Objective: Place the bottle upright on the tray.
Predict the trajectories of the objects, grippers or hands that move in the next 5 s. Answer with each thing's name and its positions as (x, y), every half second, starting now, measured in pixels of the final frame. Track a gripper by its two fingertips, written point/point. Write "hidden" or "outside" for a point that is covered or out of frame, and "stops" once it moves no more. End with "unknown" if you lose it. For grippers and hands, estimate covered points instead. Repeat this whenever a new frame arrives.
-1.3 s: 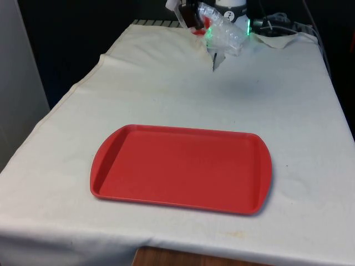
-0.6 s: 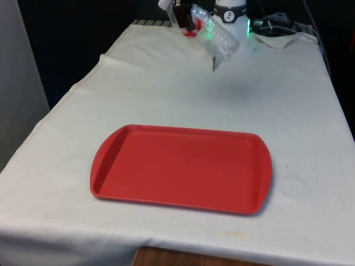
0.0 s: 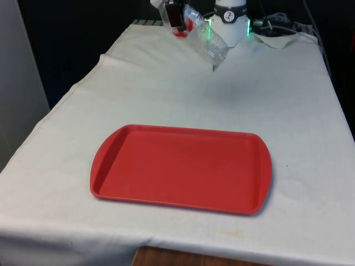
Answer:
clear plastic bottle with white cap: (194, 32) (186, 32) (178, 33) (169, 33) (158, 34) (147, 36) (135, 37) (127, 39) (120, 42) (121, 49) (124, 57)
black robot gripper: (176, 26)/(183, 29) (169, 25)/(174, 29) (161, 24)/(166, 28) (154, 23)/(157, 28) (145, 25)/(148, 30) (136, 27)/(137, 32) (126, 29)/(127, 34) (117, 29)/(119, 34) (111, 30)/(113, 36) (113, 38)/(115, 43) (117, 47)/(118, 52)

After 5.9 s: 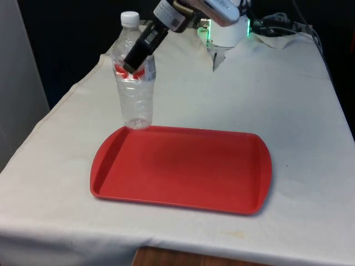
clear plastic bottle with white cap: (134, 74) (144, 81) (154, 88) (164, 95) (165, 104) (166, 114) (167, 118) (168, 119) stops
black robot gripper: (129, 65)/(129, 70) (140, 74)/(139, 78) (151, 82)/(149, 85) (161, 90)/(159, 93) (163, 101)/(160, 102) (164, 112)/(161, 111) (165, 117)/(162, 116) (165, 119)/(163, 116) stops

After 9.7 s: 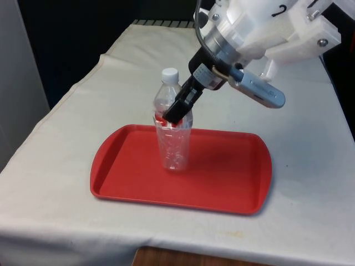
clear plastic bottle with white cap: (173, 120) (174, 121) (173, 122) (168, 124) stops
black robot gripper: (169, 121)/(168, 115) (169, 122)/(168, 116) (169, 123)/(168, 115) (165, 126)/(168, 110) (168, 126)/(174, 106) (177, 125)/(183, 105) (188, 122)/(195, 102) (193, 114)/(201, 97) (195, 109)/(204, 94) (198, 107)/(208, 93) (203, 104)/(214, 90)

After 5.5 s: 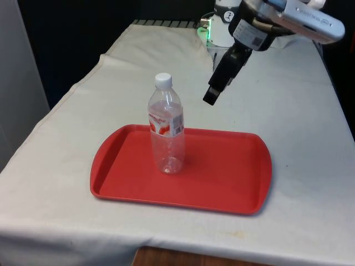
black robot gripper: (208, 102)/(220, 88) (213, 96)/(226, 82) (214, 90)/(230, 76) (213, 85)/(233, 71) (213, 81)/(236, 66) (211, 78)/(237, 64) (209, 76)/(237, 63) (205, 69)/(235, 58) (199, 54)/(230, 44) (194, 36)/(227, 29) (192, 22)/(226, 17)

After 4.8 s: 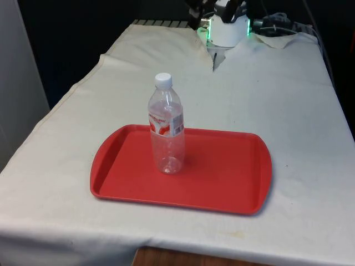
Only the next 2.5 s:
black robot gripper: (192, 27)/(225, 21) (193, 16)/(228, 11) outside outside outside outside

